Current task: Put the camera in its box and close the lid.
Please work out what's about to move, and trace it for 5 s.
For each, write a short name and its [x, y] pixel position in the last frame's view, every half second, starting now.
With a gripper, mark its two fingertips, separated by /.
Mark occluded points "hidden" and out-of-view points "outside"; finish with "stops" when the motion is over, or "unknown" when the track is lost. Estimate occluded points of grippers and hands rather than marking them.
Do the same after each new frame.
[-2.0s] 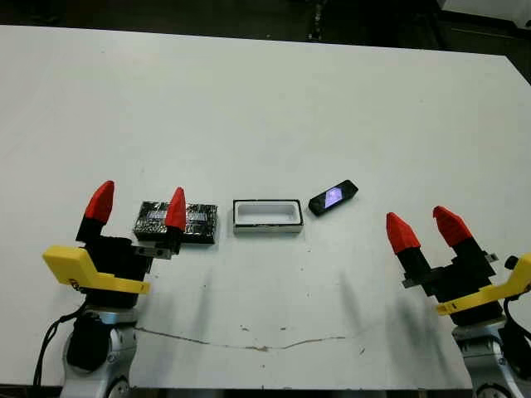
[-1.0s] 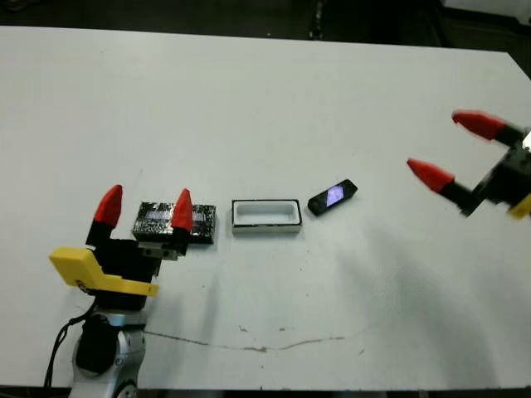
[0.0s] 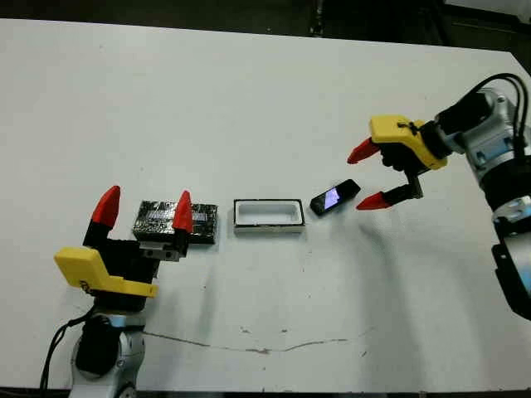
small black camera: [334, 197] [334, 197] [335, 198] [337, 198] [332, 190] [328, 182] [308, 176] [278, 180] [262, 189] [259, 199] [265, 201]
right gripper: [356, 207]/[348, 162] [347, 214]/[335, 168] [345, 215]/[335, 172] [341, 212]/[337, 186] [335, 204]/[333, 180] [328, 196]/[330, 173] [306, 192]/[312, 171] [278, 196]/[284, 176] [262, 204]/[268, 184] [259, 213]/[264, 192] [265, 215]/[268, 195]

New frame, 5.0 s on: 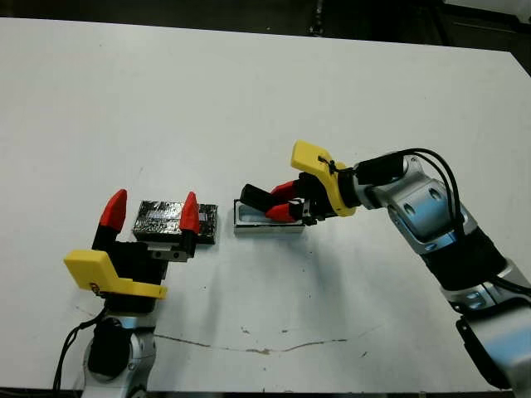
small black camera: [265, 201] [269, 201] [270, 203] [270, 205] [270, 209] [269, 214] stops
left gripper: [124, 189]/[192, 192] [122, 189]/[190, 192] [122, 189]/[190, 191] [121, 188]/[189, 191] [121, 188]/[189, 191] [121, 187]/[190, 191] [121, 187]/[189, 190] [118, 187]/[187, 190] [106, 133]/[175, 172] [138, 122]/[162, 191] [183, 156]/[174, 223]
right gripper: [265, 215]/[268, 195] [269, 215]/[271, 195] [270, 217]/[272, 196] [272, 219]/[273, 198] [275, 221]/[275, 198] [287, 227]/[282, 192] [296, 233]/[287, 178] [353, 179]/[385, 147] [384, 221]/[402, 211] [389, 225]/[394, 221] [393, 219]/[398, 215]

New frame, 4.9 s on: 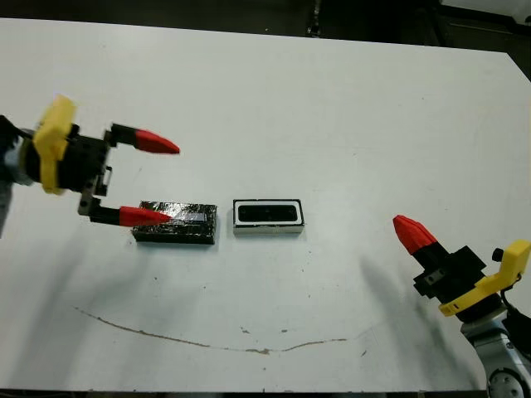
shiny black box lid: [176, 222] [176, 222] [176, 222] [176, 222] [176, 222] [176, 222] [180, 214] [186, 201] [192, 188] [217, 192] [234, 198]
left gripper: [179, 151]/[171, 218] [199, 177]/[186, 240] [199, 188]/[186, 247] [192, 188]/[183, 243] [187, 196]/[175, 250] [182, 199]/[175, 248] [181, 196]/[179, 238] [182, 187]/[186, 222] [183, 178]/[192, 206] [209, 182]/[217, 210] [227, 187]/[233, 218]

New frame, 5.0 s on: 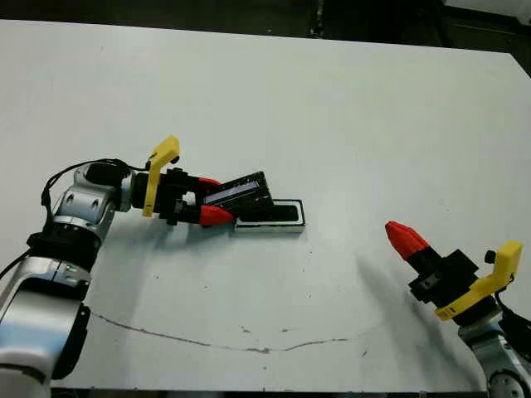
shiny black box lid: [234, 198] [238, 206] [243, 207] [251, 210] [260, 211] [271, 211] [277, 212] [280, 214] [284, 217] stops
left gripper: [227, 187]/[233, 218] [231, 194]/[236, 225] [236, 195]/[241, 227] [244, 198]/[249, 231] [254, 198]/[259, 231] [266, 199]/[270, 233] [273, 199]/[277, 234] [278, 200]/[281, 235] [289, 201]/[290, 237] [292, 195]/[295, 238] [293, 191]/[297, 239]

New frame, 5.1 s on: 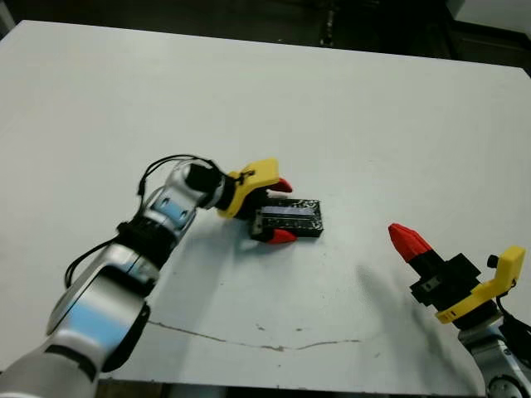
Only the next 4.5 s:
shiny black box lid: [286, 217] [276, 216] stops
left gripper: [293, 190]/[297, 239] [231, 197]/[247, 234] [184, 173]/[211, 204] [202, 137]/[236, 163] [267, 151]/[285, 166] [280, 180]/[284, 185] [270, 190]/[273, 194] [260, 201]/[262, 204] [195, 126]/[199, 129] [135, 153]/[142, 155]
right gripper: [388, 226]/[393, 223] [387, 228]/[392, 224] [385, 228]/[390, 225] [384, 228]/[389, 225] [384, 228]/[389, 225] [384, 228]/[389, 224] [385, 227]/[390, 224] [385, 226]/[390, 223] [396, 206]/[401, 202] [424, 162]/[431, 159]

